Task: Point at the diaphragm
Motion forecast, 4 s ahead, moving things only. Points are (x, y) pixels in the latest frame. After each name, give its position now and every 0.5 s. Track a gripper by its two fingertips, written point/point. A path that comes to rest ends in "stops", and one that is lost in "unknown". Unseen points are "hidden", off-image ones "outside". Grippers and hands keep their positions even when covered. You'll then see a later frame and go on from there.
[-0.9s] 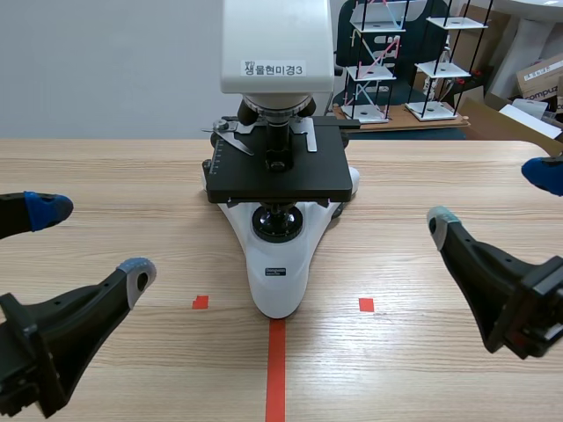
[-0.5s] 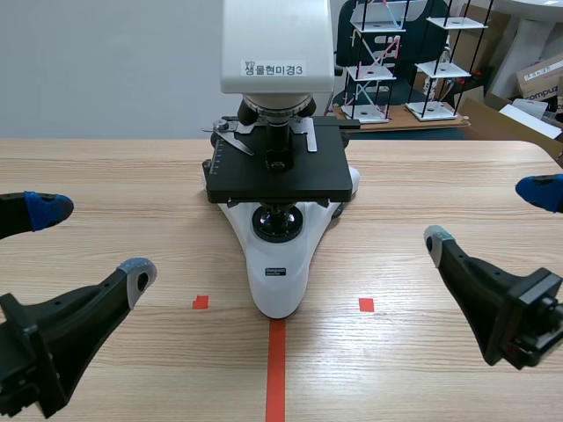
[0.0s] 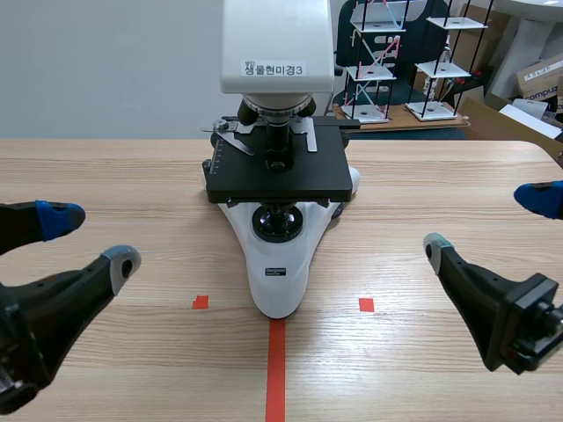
robot's left gripper: (72, 215)/(121, 253) (131, 269)/(131, 269) (206, 283)/(206, 283) (234, 245)/(234, 245) (236, 239)/(236, 239) stops

